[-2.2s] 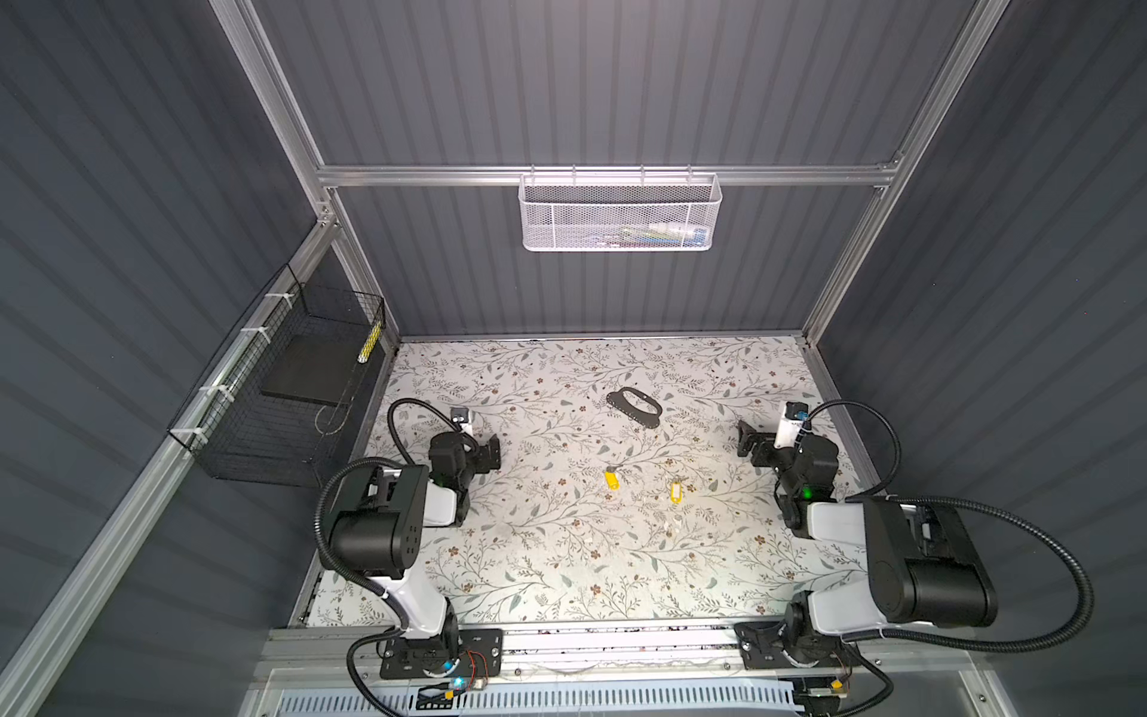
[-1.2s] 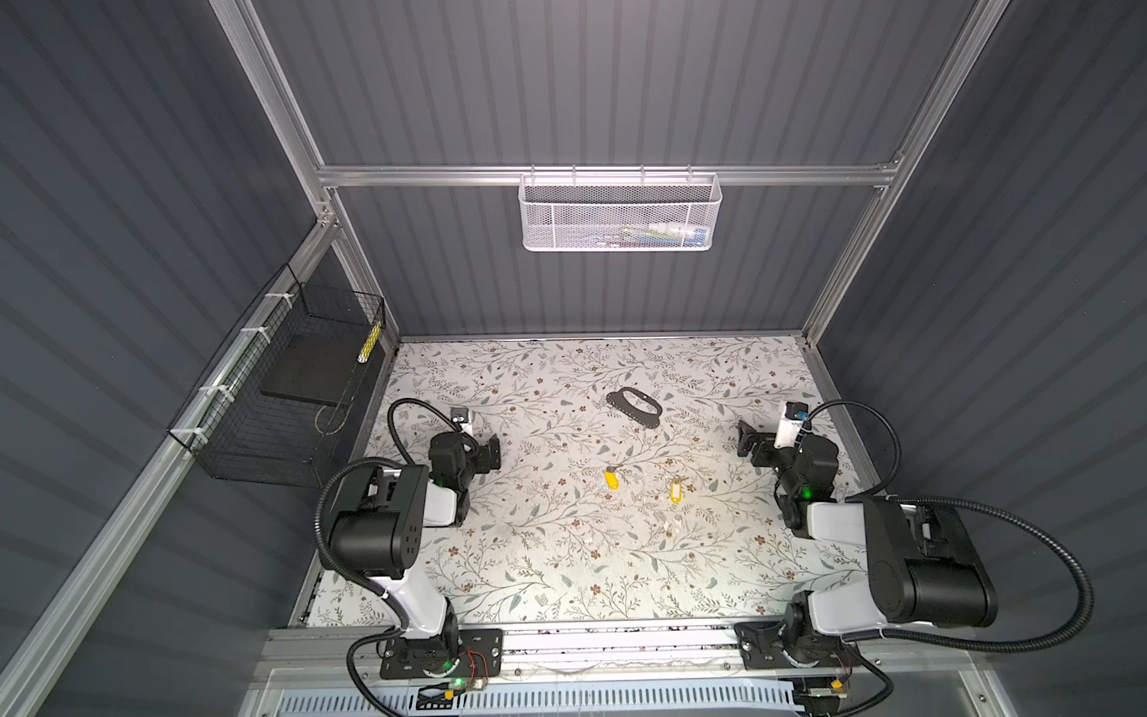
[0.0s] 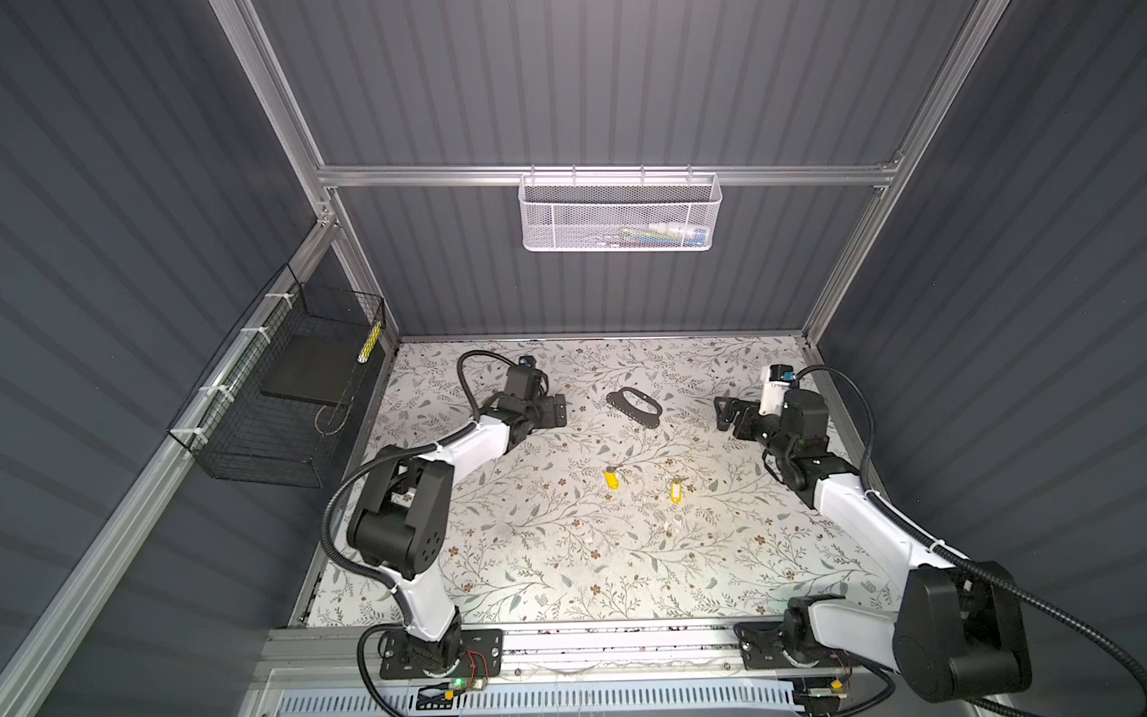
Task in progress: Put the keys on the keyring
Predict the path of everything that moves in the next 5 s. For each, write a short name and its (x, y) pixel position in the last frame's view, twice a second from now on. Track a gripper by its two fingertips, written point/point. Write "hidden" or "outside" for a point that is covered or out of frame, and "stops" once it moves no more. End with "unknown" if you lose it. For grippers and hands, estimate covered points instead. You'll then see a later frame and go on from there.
robot's left gripper: (525, 407)/(563, 406) (577, 397)/(600, 396) (593, 400)/(609, 400) (606, 400)/(617, 400) (610, 399)/(615, 399) (615, 398)/(615, 398) (617, 394)/(617, 394) (620, 396)/(620, 396) (629, 378)/(630, 378) stops
robot's right gripper: (717, 398)/(756, 402) (702, 408)/(738, 413) (697, 411)/(727, 414) (695, 412)/(723, 415) (695, 413)/(721, 415) (691, 411)/(717, 413) (668, 414)/(688, 409) (646, 414)/(652, 410) (639, 409)/(648, 400) (640, 404)/(643, 400) (645, 401)/(652, 394)

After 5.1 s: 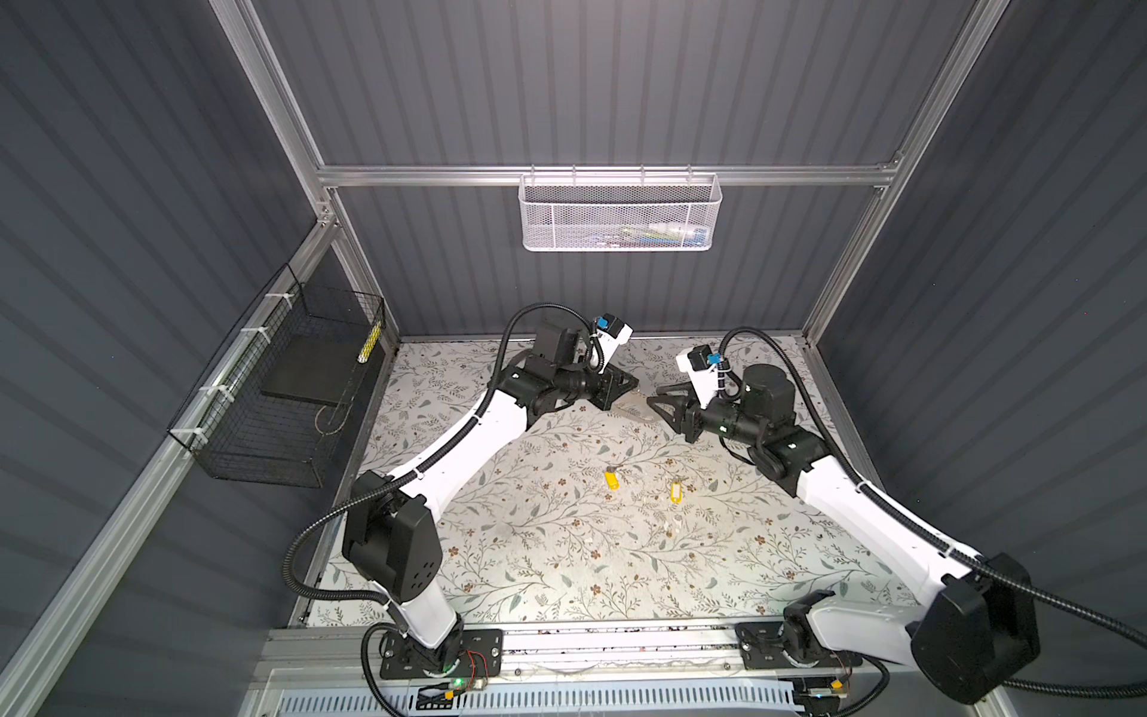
metal keyring holder plate: (631, 402) (634, 407) (637, 411) (641, 418) (645, 426) (640, 429) (637, 433) (640, 435) (639, 429) (643, 438) (639, 442)
robot's left gripper: (637, 383)/(638, 383) (643, 386)/(643, 387) (642, 388)/(642, 388) (644, 387)/(644, 387) (645, 391)/(645, 391) (632, 396)/(633, 396) (635, 403)/(635, 403) (649, 407)/(649, 407) (645, 408)/(645, 408) (648, 413)/(649, 413) (652, 414)/(652, 414)
robot's right gripper: (647, 400)/(655, 391) (645, 409)/(654, 398) (646, 408)/(649, 404) (643, 412)/(643, 411) (643, 417)/(643, 417) (634, 420)/(634, 420) (642, 405)/(650, 395) (659, 407)/(665, 393) (656, 419)/(659, 409) stops

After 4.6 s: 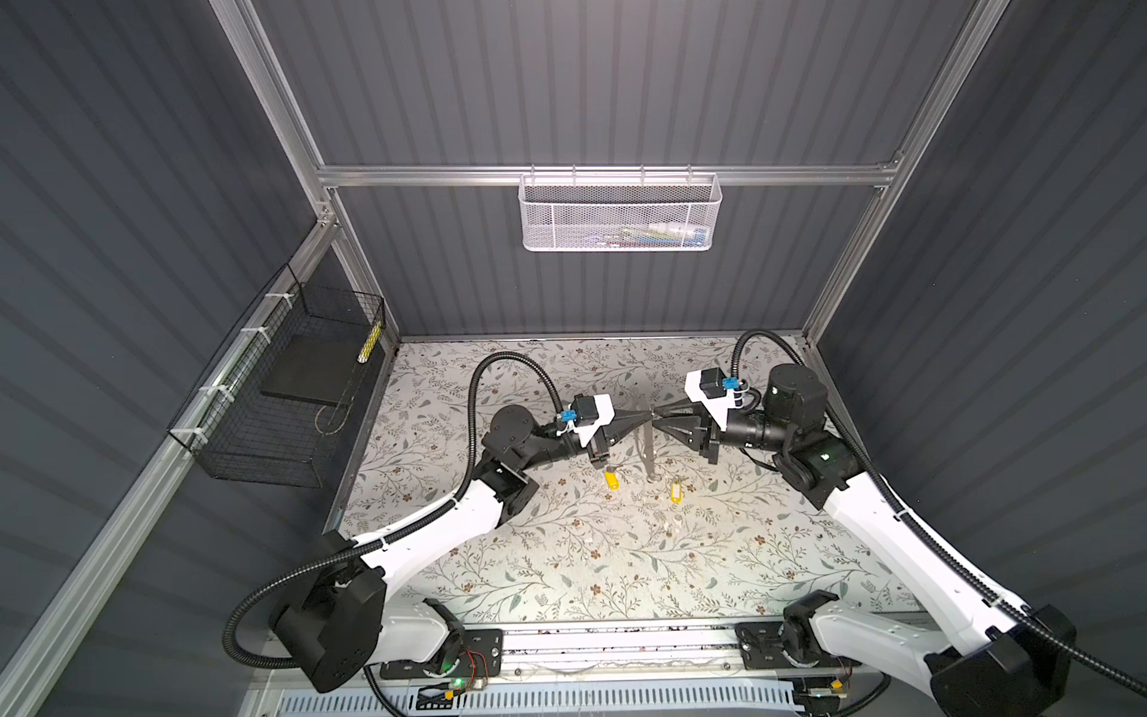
metal keyring holder plate: (645, 443) (636, 441) (637, 444) (635, 430) (635, 421) (645, 437) (648, 448) (645, 454) (631, 455) (640, 461) (649, 437)
robot's left gripper: (650, 413)/(650, 413) (653, 414)/(653, 414) (654, 413)/(654, 414) (651, 402)/(655, 417) (633, 375)/(639, 386) (623, 403)/(629, 413) (639, 420)/(643, 432) (644, 426)/(646, 435) (646, 431)/(646, 431) (644, 432)/(644, 433) (647, 413)/(647, 414)

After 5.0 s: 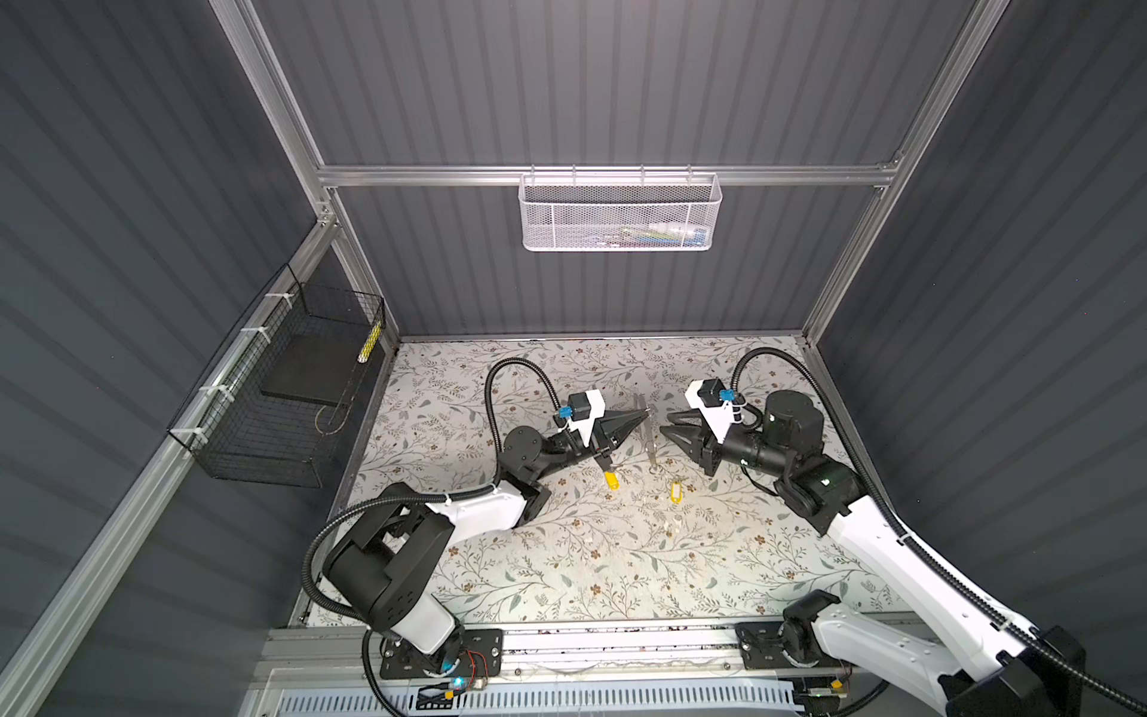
metal keyring holder plate: (649, 437) (649, 437) (649, 437) (650, 437) (652, 439) (642, 443) (637, 449) (633, 455) (629, 461) (626, 457) (622, 454)
robot's left gripper: (647, 413)/(647, 414) (653, 415)/(653, 415) (655, 419)/(655, 419) (657, 419)/(657, 419) (646, 401)/(652, 417) (629, 410)/(635, 420) (617, 420)/(623, 433) (619, 422)/(625, 436) (623, 427)/(627, 437) stops
robot's right gripper: (660, 427)/(666, 417) (658, 426)/(662, 416) (658, 424)/(661, 415) (658, 421)/(658, 420) (658, 415)/(658, 415) (647, 412)/(647, 412) (634, 421)/(634, 421) (627, 427)/(627, 427) stops

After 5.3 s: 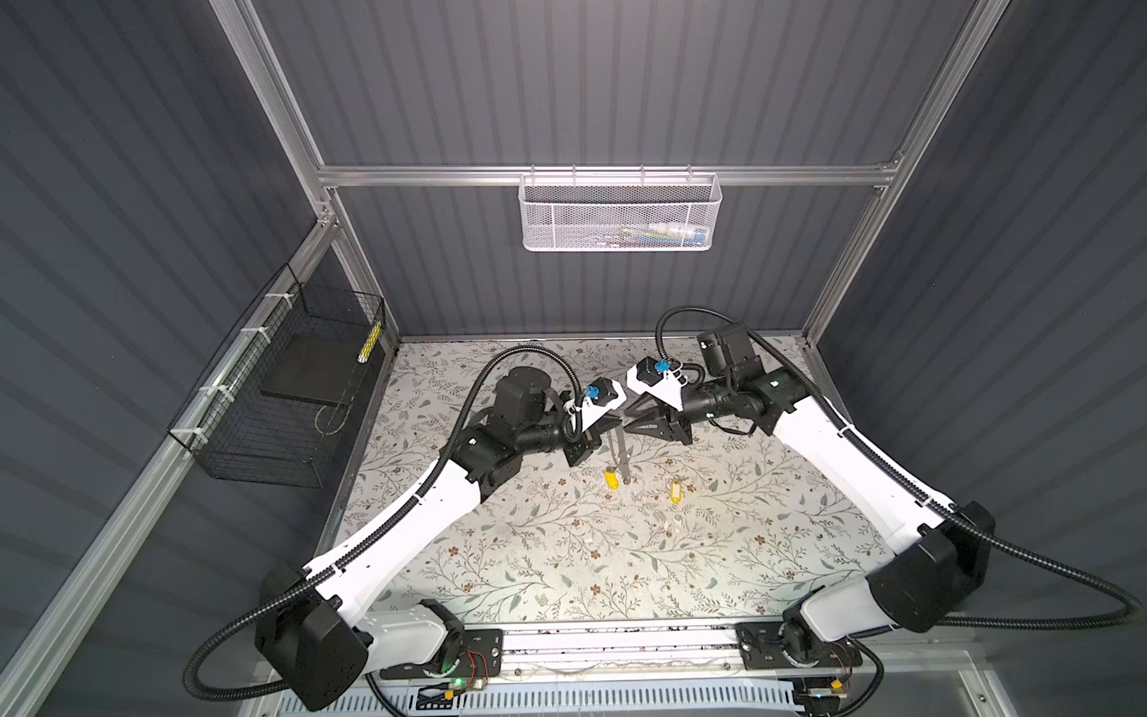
metal keyring holder plate: (620, 452) (614, 428) (610, 409) (613, 410) (611, 414) (601, 415) (598, 412) (596, 413) (600, 414) (602, 414) (609, 417)
key with yellow tag: (676, 489) (676, 489) (676, 489) (676, 489) (676, 489) (676, 489) (676, 489) (676, 489) (676, 489) (676, 489) (672, 459)
robot's left gripper: (619, 421)/(619, 421) (611, 386)/(611, 386) (591, 375)/(592, 375) (595, 381)/(596, 381) stops
robot's right gripper: (623, 428)/(624, 413) (633, 407)/(649, 384) (633, 404)/(651, 391) (629, 426)/(638, 421) (616, 454)/(623, 451) (632, 468)/(643, 465) (662, 477)/(675, 477) (673, 477)/(682, 478) (673, 475)/(679, 476) (673, 474)/(676, 474) (673, 459)/(673, 459)

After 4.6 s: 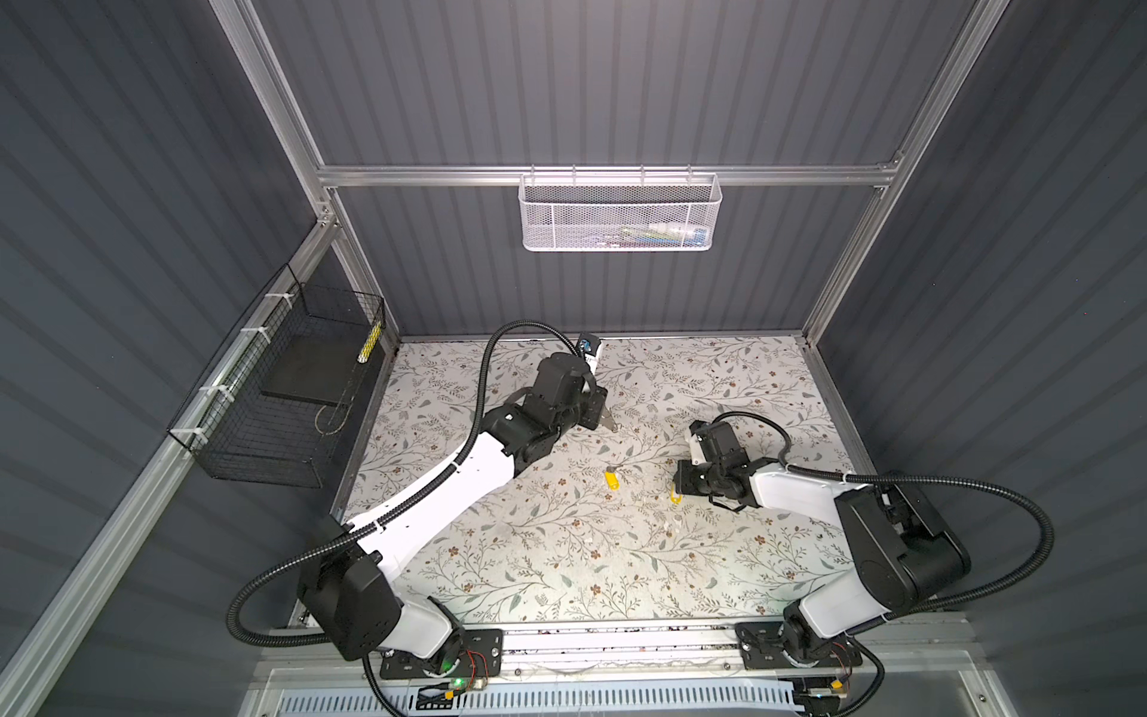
metal keyring holder plate: (602, 414) (611, 418) (620, 422) (630, 426) (641, 432) stops
key with yellow tag: (676, 489) (671, 452) (664, 421) (650, 421) stops
robot's left gripper: (593, 386)/(593, 386) (600, 386)/(600, 386) (613, 392)/(614, 392) (628, 399)/(629, 399) (639, 406)/(639, 406) stops
robot's right gripper: (674, 474)/(676, 474) (672, 440)/(672, 439) (662, 405)/(663, 405) (650, 410)/(650, 410) (649, 403)/(649, 403) stops

